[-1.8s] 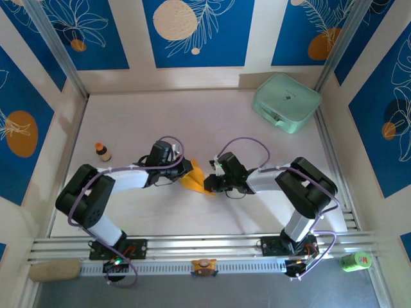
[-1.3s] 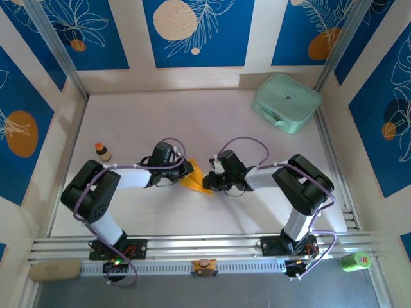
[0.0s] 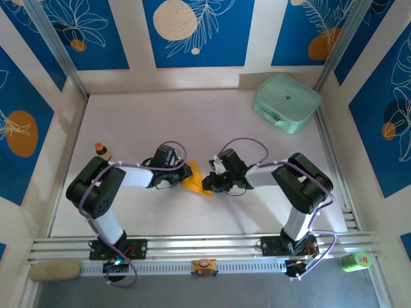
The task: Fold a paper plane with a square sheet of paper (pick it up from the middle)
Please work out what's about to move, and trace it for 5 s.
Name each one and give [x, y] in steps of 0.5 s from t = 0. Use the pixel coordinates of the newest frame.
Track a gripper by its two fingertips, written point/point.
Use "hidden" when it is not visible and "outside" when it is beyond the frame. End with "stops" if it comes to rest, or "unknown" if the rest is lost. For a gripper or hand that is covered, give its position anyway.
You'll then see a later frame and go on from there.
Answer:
robot's left gripper: [192, 174]/[193, 174] [193, 175]/[193, 175] [193, 174]/[194, 173] [188, 172]/[191, 170] [183, 178]/[190, 173] [181, 173]/[193, 164] [181, 178]/[191, 170] [187, 174]/[187, 173] stops

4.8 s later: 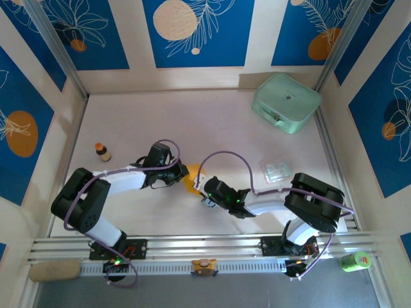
robot's left gripper: [188, 173]/[188, 173] [183, 172]/[190, 166] [182, 168]/[186, 165] [194, 174]/[194, 174] [195, 178]/[196, 178] [194, 179]/[194, 179] [195, 177]/[195, 176] [202, 170]/[202, 170] stops

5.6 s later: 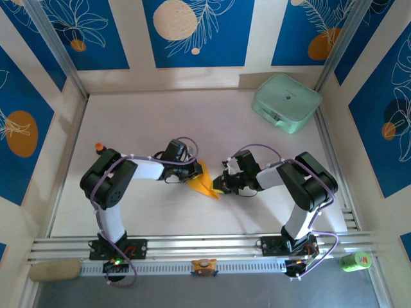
robot's right gripper: [211, 188]/[212, 188] [212, 188]/[212, 188] [212, 188]/[213, 188] [212, 187]/[214, 189] [213, 191]/[215, 192] stops

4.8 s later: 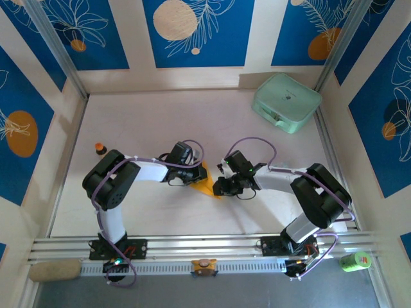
robot's right gripper: [215, 193]/[218, 193] [218, 194]/[218, 194] [218, 194]/[221, 194] [220, 195]/[221, 196] [220, 195]/[223, 196] [221, 196]/[223, 196] [221, 192]/[223, 193] [209, 186]/[209, 187] [212, 192]/[212, 192] [214, 192]/[214, 192] [217, 196]/[218, 196]

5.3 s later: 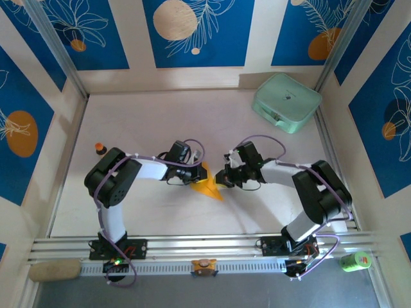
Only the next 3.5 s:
robot's left gripper: [207, 178]/[208, 178] [208, 178]/[209, 178] [208, 176]/[208, 176] [203, 175]/[204, 175] [191, 161]/[191, 161] [193, 155]/[193, 154] [206, 174]/[207, 174] [206, 174]/[207, 174]

